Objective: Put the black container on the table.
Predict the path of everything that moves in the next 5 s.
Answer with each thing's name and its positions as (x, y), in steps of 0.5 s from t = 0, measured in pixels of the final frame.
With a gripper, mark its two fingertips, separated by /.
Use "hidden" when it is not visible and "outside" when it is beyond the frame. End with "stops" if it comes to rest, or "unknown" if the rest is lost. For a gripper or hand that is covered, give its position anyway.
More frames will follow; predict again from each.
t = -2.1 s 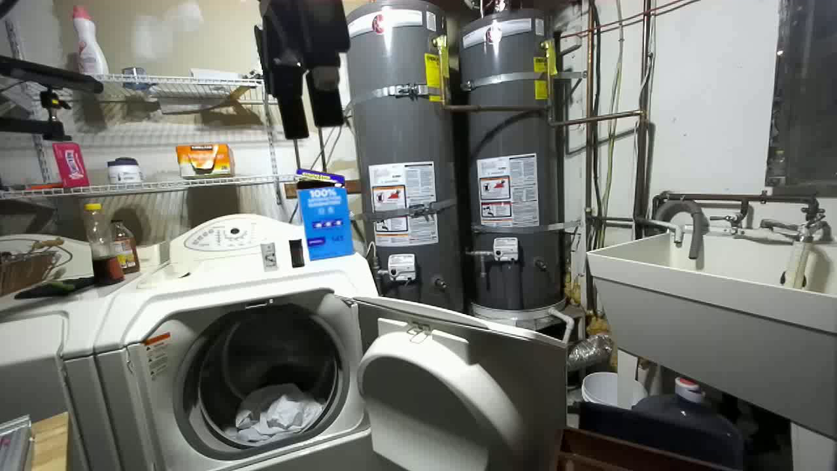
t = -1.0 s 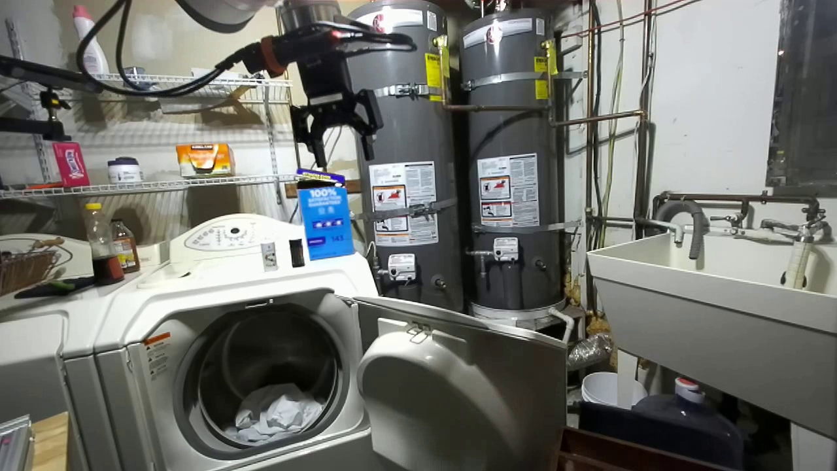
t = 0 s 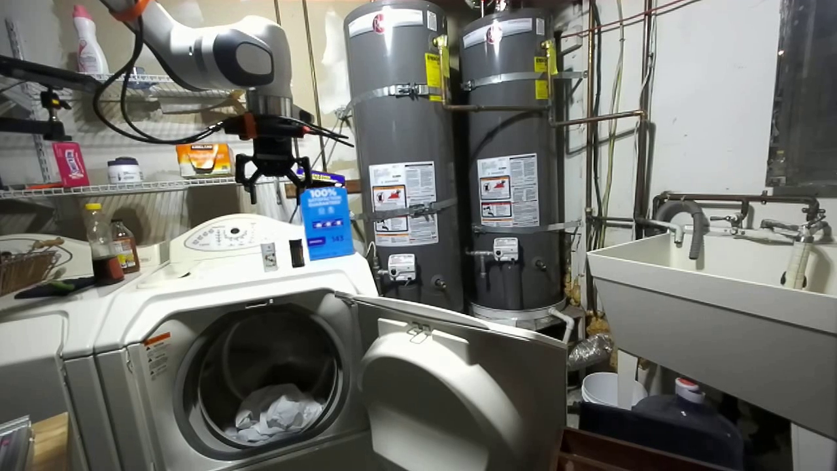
gripper: (298, 204)/(257, 204) (300, 215)/(260, 215) (310, 230)/(276, 235) (312, 230)/(279, 235) (313, 230)/(280, 234) (323, 230)/(293, 236) (312, 230)/(283, 233) (307, 235)/(277, 237) (312, 239)/(284, 242) (308, 243)/(286, 245) (303, 244)/(289, 245)

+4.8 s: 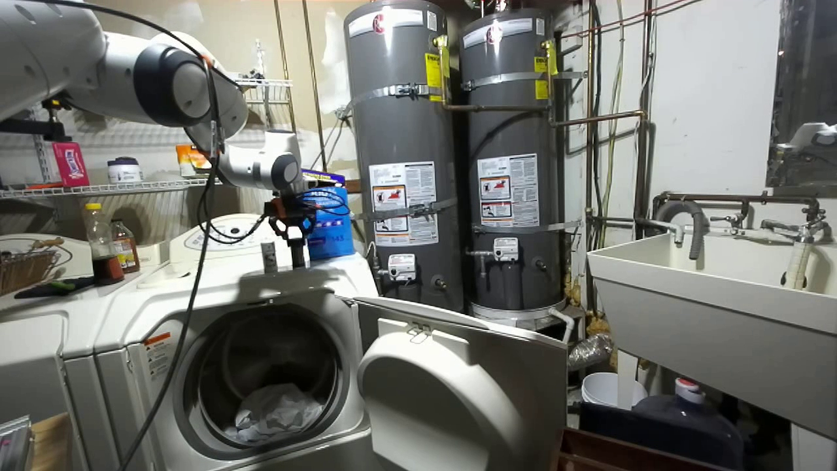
black cylindrical container: (297, 253) (309, 244) (323, 229) (324, 225) (349, 224) (379, 223) (378, 236) (370, 244) (416, 259) (461, 274) (489, 280)
gripper: (303, 244)/(290, 245) (313, 234)/(300, 236) (327, 214)/(315, 215) (327, 212)/(316, 212) (350, 213)/(340, 213) (377, 206)/(371, 204) (377, 224)/(375, 222) (368, 229)/(367, 226) (408, 235)/(408, 232) (476, 258)/(475, 247) (479, 260)/(477, 250)

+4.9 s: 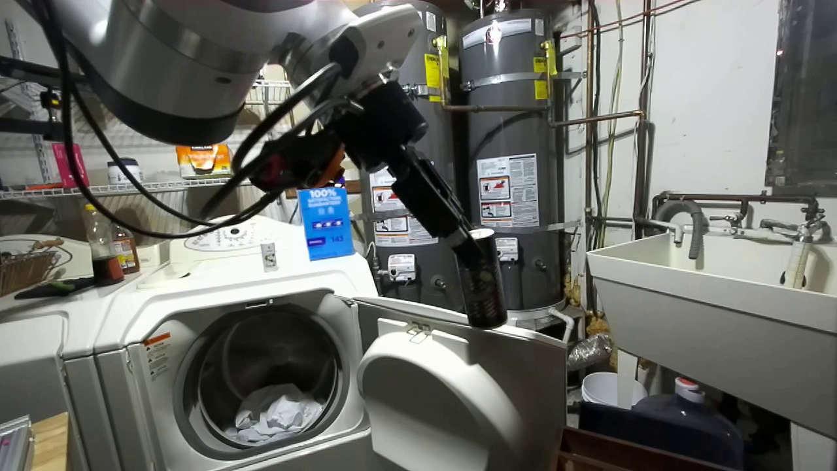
black cylindrical container: (481, 279) (542, 288) (637, 316) (733, 371) (714, 421) hidden hidden hidden hidden hidden hidden
gripper: (478, 260)/(477, 250) (539, 249)/(532, 239) (640, 287)/(622, 275) (760, 330)/(728, 312) (730, 433)/(703, 407) outside outside outside/(709, 458) outside/(708, 464) outside/(705, 467) outside

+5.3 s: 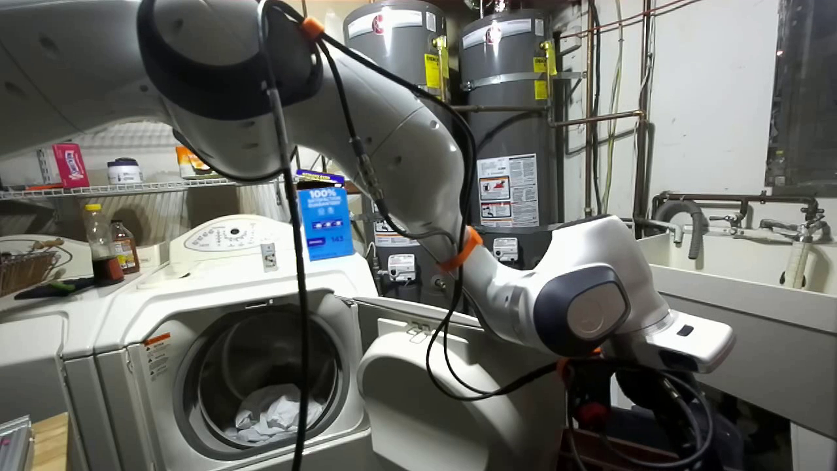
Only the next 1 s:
gripper: outside/(691, 461) (740, 430)/(693, 389) (707, 334)/(651, 315)

